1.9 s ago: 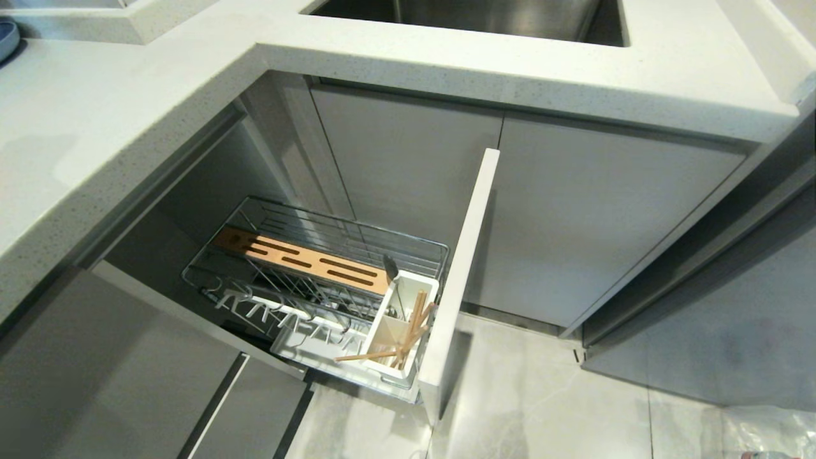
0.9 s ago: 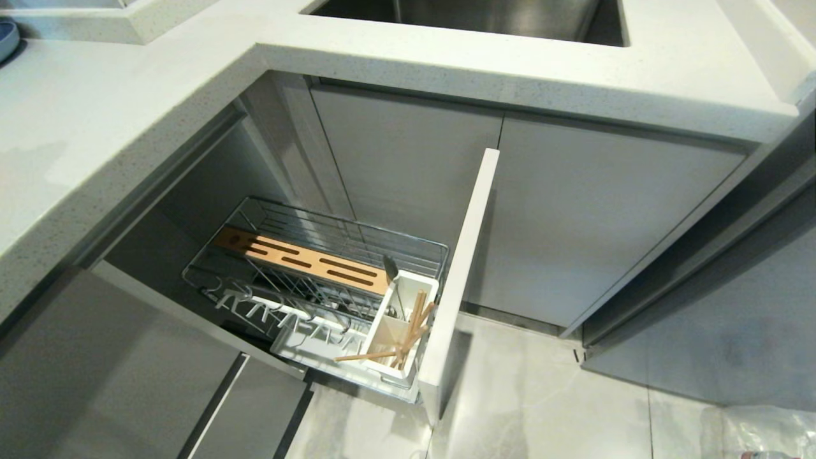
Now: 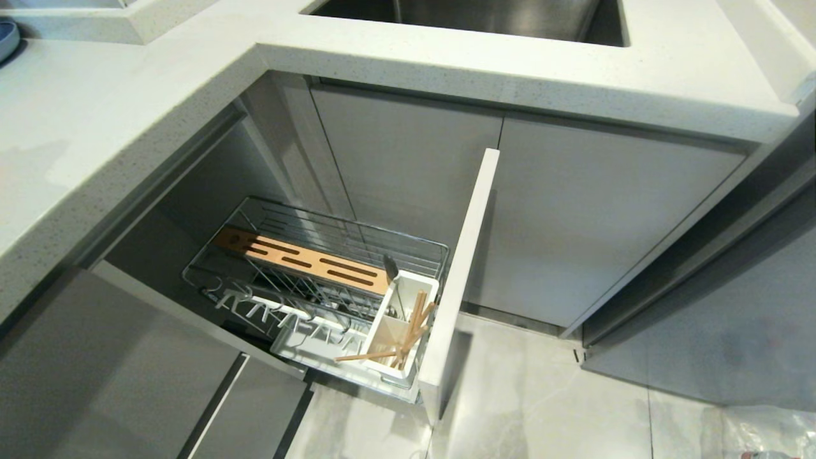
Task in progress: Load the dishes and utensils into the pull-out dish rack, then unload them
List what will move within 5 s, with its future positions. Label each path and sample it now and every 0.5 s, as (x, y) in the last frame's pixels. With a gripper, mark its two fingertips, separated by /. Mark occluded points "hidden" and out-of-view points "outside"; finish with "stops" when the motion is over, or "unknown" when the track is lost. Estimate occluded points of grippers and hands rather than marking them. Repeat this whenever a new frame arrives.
robot's left gripper: outside outside outside outside (175, 92)/(177, 90) (334, 204)/(335, 203) (368, 254)/(369, 254) (379, 265)/(384, 263) (366, 266)/(403, 249) (366, 275)/(414, 252) (366, 274)/(417, 249)

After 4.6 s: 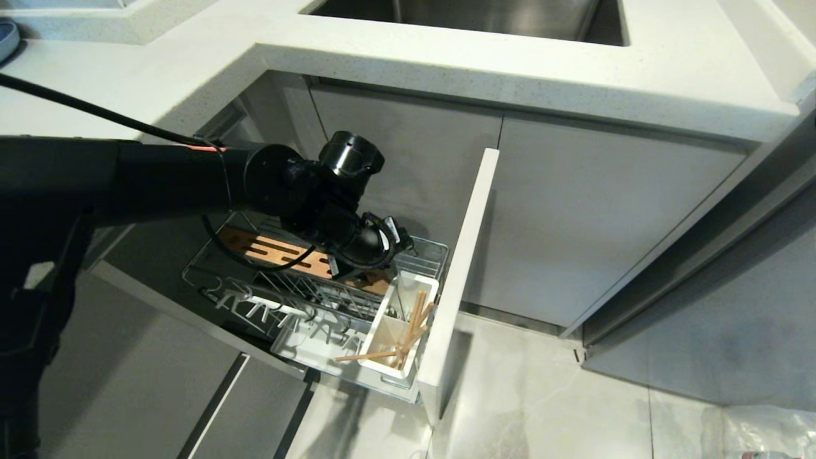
metal spoon: (396, 288) (397, 289) (397, 289) (398, 290) (400, 291) (399, 290) (393, 286) (388, 282) (382, 277) (374, 265) (346, 229)
robot's left gripper: (367, 276)/(415, 253) (367, 274)/(417, 249) (368, 274)/(420, 249) (375, 281)/(426, 254) (375, 282)/(426, 255) (382, 278)/(414, 262) (395, 271)/(397, 269) (390, 261)/(392, 259) (382, 247)/(385, 245) (374, 231)/(377, 229) (359, 203)/(362, 201)

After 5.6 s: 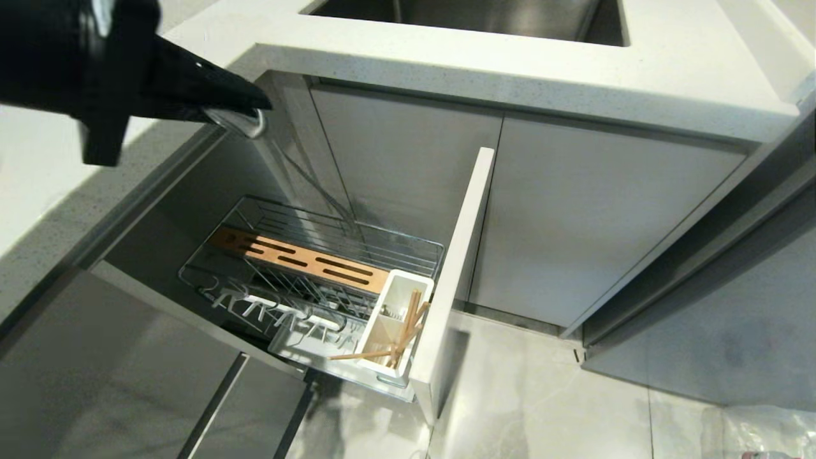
metal spoon: (283, 159) (111, 84) hidden hidden hidden hidden hidden hidden hidden hidden hidden
robot's left gripper: (263, 107)/(266, 103) outside outside outside outside outside outside outside outside outside outside

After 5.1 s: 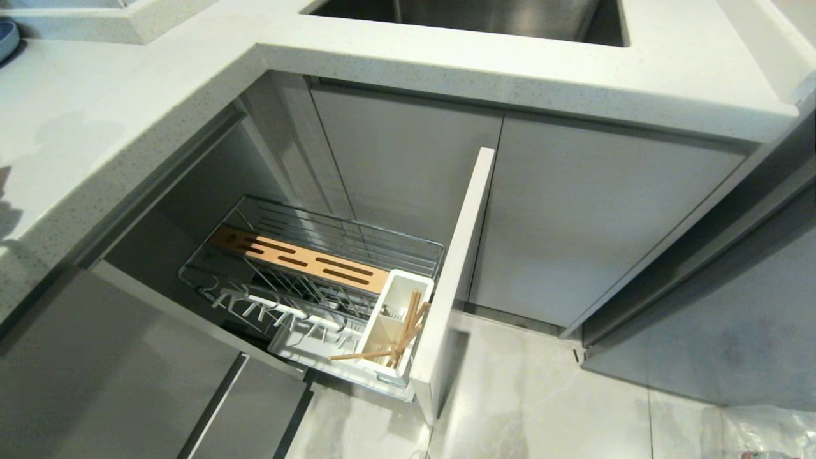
robot's left gripper: outside outside outside outside outside outside (44, 17)/(45, 16) (249, 224)/(251, 223) (308, 314)/(310, 313) (331, 347)/(334, 346) (313, 359)/(359, 347)

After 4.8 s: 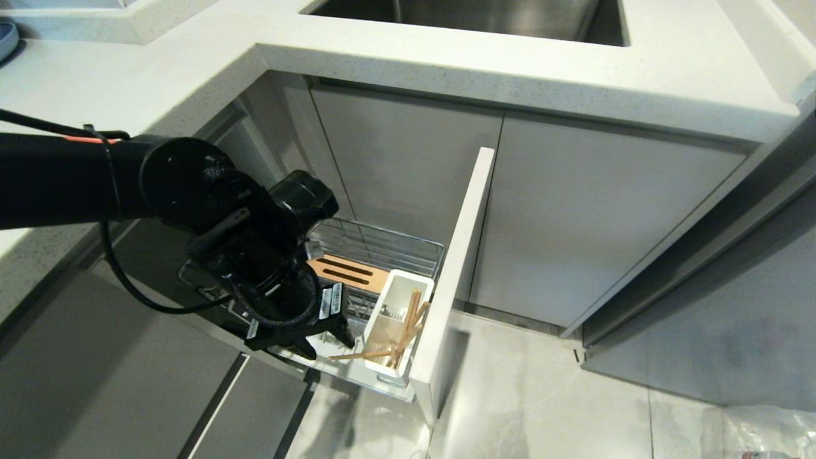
wooden chopstick: (362, 356) (362, 356) (362, 356) (362, 356) (361, 354) (360, 353) (347, 343) (332, 333) (309, 327) (255, 302) (156, 196)
robot's left gripper: (316, 353)/(349, 344) (317, 369)/(373, 351) (321, 380)/(383, 359) (319, 381)/(385, 360) (342, 374)/(362, 368) (351, 371)/(355, 370) (335, 357)/(340, 355) (322, 349)/(327, 347) (296, 345)/(302, 343) (247, 329)/(252, 326) (137, 228)/(141, 223)

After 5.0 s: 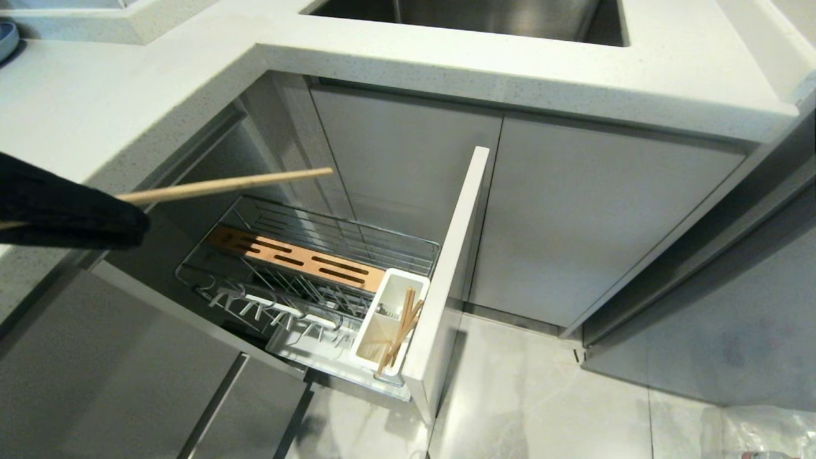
robot's left gripper: (137, 228)/(141, 223) outside outside outside outside outside outside outside outside outside outside

